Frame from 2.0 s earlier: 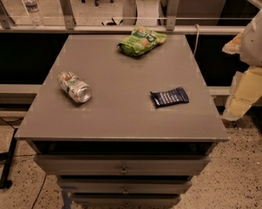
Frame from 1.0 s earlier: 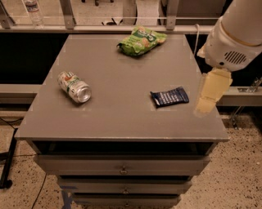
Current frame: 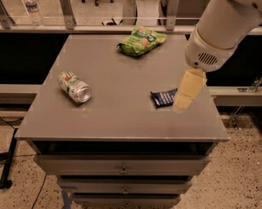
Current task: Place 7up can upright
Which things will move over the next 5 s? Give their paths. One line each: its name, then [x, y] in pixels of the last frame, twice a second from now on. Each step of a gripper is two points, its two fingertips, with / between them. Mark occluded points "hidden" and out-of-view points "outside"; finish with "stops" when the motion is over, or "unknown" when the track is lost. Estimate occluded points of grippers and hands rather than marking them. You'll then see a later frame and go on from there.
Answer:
robot gripper with yellow fingers: [177, 110]/[187, 53] [159, 105]/[173, 51] [141, 100]/[158, 48] [110, 97]/[136, 50] [83, 97]/[121, 56] [67, 96]/[108, 57] [51, 96]/[95, 59] [48, 99]/[92, 63] [44, 102]/[88, 67] [49, 100]/[93, 67] [53, 98]/[98, 67]

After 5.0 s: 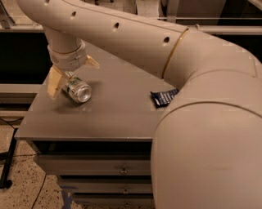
silver 7up can: [75, 87] [75, 87] [76, 86] [76, 85] [76, 84] [73, 80] [68, 76] [58, 73] [50, 74] [47, 74] [47, 73]
robot gripper with yellow fingers: [53, 98]/[98, 67] [56, 99]/[98, 70] [64, 97]/[92, 75] [69, 94]/[88, 78] [69, 93]/[87, 76] [68, 89]/[84, 73] [63, 85]/[75, 69] [55, 84]/[64, 65] [47, 85]/[54, 63] stops

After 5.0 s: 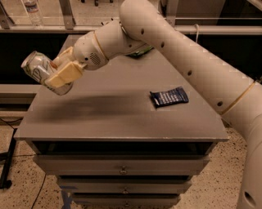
silver 7up can: [47, 73] [47, 73] [45, 73] [45, 73] [44, 72] [43, 73] [43, 74] [46, 76] [49, 78] [51, 78] [53, 79]
robot gripper with yellow fingers: [47, 84]/[52, 63] [46, 83]/[53, 63] [44, 83]/[52, 64] [44, 83]/[51, 63] [44, 83]/[50, 62] [43, 85]/[48, 62] [45, 87]/[49, 63] [46, 88]/[52, 66] [48, 89]/[55, 68] [50, 90]/[57, 69] [52, 91]/[59, 71]

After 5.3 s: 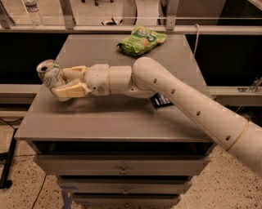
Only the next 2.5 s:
silver 7up can: [54, 80] [58, 81] [62, 82] [65, 82] stops
robot gripper with yellow fingers: [53, 91]/[61, 71] [55, 97]/[65, 67] [56, 103]/[70, 63] [58, 107]/[73, 61] [61, 106]/[75, 59] [64, 104]/[78, 58]

